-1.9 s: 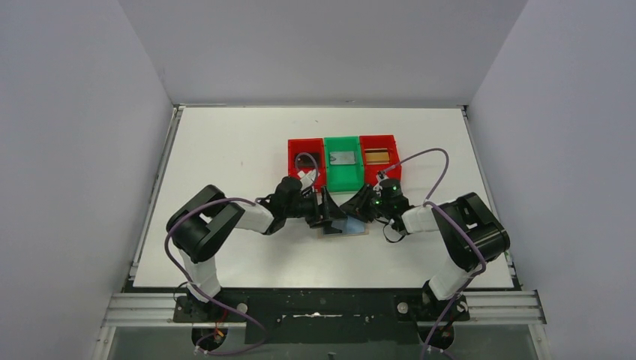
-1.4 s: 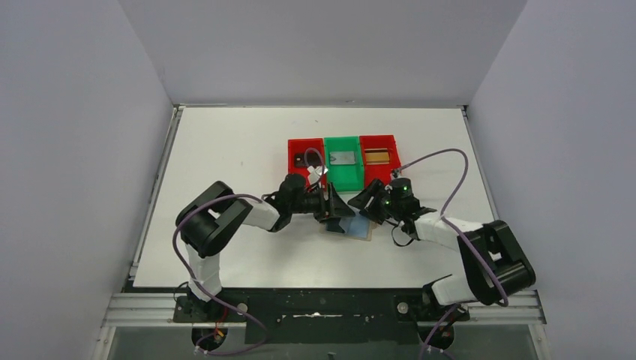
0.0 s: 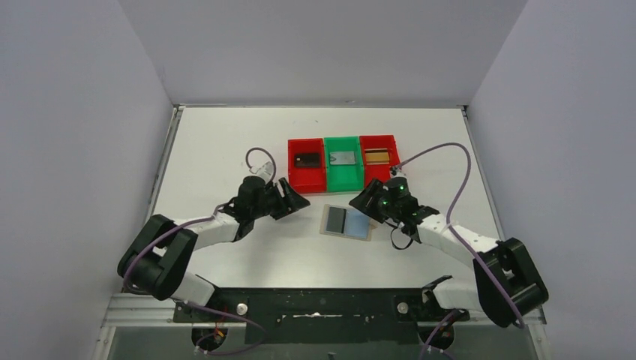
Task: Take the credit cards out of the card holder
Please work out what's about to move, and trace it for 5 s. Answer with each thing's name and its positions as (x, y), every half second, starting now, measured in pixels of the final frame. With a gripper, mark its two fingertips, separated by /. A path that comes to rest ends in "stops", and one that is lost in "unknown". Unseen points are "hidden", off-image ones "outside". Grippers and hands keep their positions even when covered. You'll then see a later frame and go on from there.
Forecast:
robot's left gripper: (299, 207)/(309, 203) (292, 209)/(302, 205) (307, 206)/(319, 205) (323, 207)/(332, 208) (329, 217)/(334, 217) (325, 217)/(329, 217) (326, 218)/(330, 218) stops
robot's right gripper: (353, 203)/(362, 209) (337, 210)/(346, 215) (340, 212)/(348, 216) (344, 214)/(349, 216) (340, 214)/(344, 215) (340, 213)/(344, 215) (341, 213)/(344, 215) (344, 215)/(344, 215) (348, 216)/(348, 216) (345, 217)/(348, 218) (350, 217)/(350, 217)

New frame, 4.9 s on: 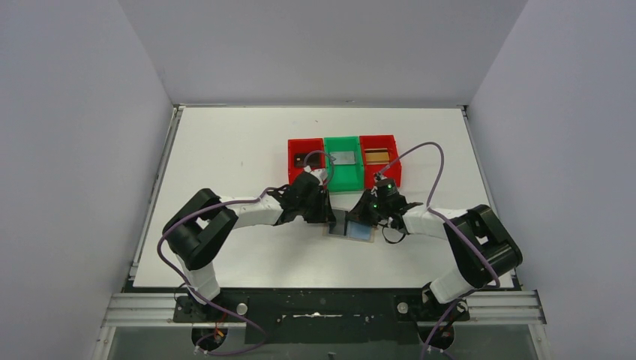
first black credit card: (339, 222) (343, 224) (343, 224) (344, 224) (346, 226) (345, 226) (345, 226) (349, 225) (355, 221) (358, 209) (349, 199)
robot's left gripper: (329, 220)/(333, 220) (329, 222)/(333, 222) (330, 222)/(334, 222) (329, 222)/(334, 222) (329, 223)/(333, 223) (329, 223)/(331, 223) (329, 223)/(330, 223) (330, 223)/(330, 223) (330, 223)/(330, 223) (322, 221)/(325, 221) (293, 205)/(308, 203)
robot's right gripper: (349, 217)/(349, 217) (352, 218)/(355, 219) (349, 218)/(352, 219) (355, 218)/(355, 218) (355, 221)/(357, 222) (352, 221)/(354, 222) (349, 224)/(352, 225) (354, 223)/(354, 223) (362, 217)/(362, 217) (363, 207)/(363, 207) (354, 198)/(354, 198)

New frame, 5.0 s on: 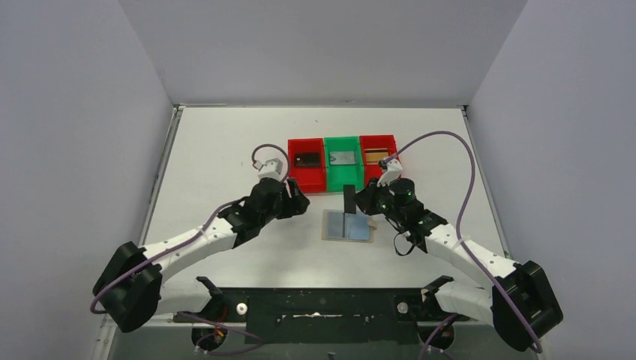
first black credit card: (349, 199) (332, 184) (316, 171) hidden hidden hidden hidden hidden hidden hidden (307, 160)
robot's left gripper: (290, 203)/(305, 201) (236, 201)/(258, 190) (208, 188)/(233, 175) (202, 197)/(228, 185) stops
robot's right gripper: (354, 197)/(354, 197) (339, 187)/(339, 187) (320, 166)/(320, 166) (312, 165)/(312, 165) (307, 158)/(307, 158) (307, 157)/(307, 157) (308, 157)/(308, 157) (307, 157)/(307, 155) (308, 161)/(308, 157) (310, 164)/(311, 156) (301, 146)/(308, 141)

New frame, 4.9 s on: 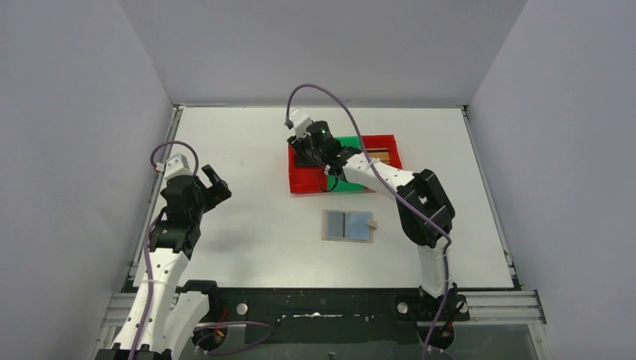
robot's right gripper: (302, 150)/(309, 143) (303, 162)/(307, 161) (301, 170)/(304, 169) (303, 171)/(306, 170) (303, 167)/(307, 166) (294, 161)/(304, 159) (328, 180)/(348, 181) (339, 200)/(360, 203) (325, 216)/(344, 216) stops

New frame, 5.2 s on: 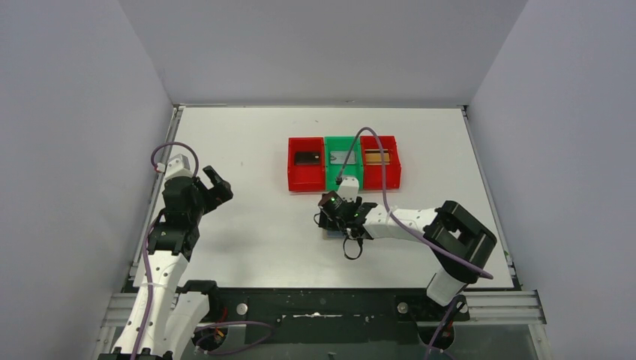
robot's left gripper: (201, 197)/(227, 184) (201, 197)/(227, 184) (224, 194)/(247, 187) (306, 214)/(326, 219) (323, 219)/(339, 220) (324, 218)/(339, 219) (301, 210)/(315, 209) (295, 212)/(309, 210) (311, 223)/(319, 223) (318, 221)/(324, 220) (317, 224)/(322, 223)
robot's right gripper: (326, 219)/(344, 220) (333, 220)/(342, 221) (335, 216)/(339, 217) (339, 215)/(343, 216) (345, 212)/(349, 214) (359, 213)/(365, 215) (335, 212)/(340, 214) (335, 219)/(340, 220) stops

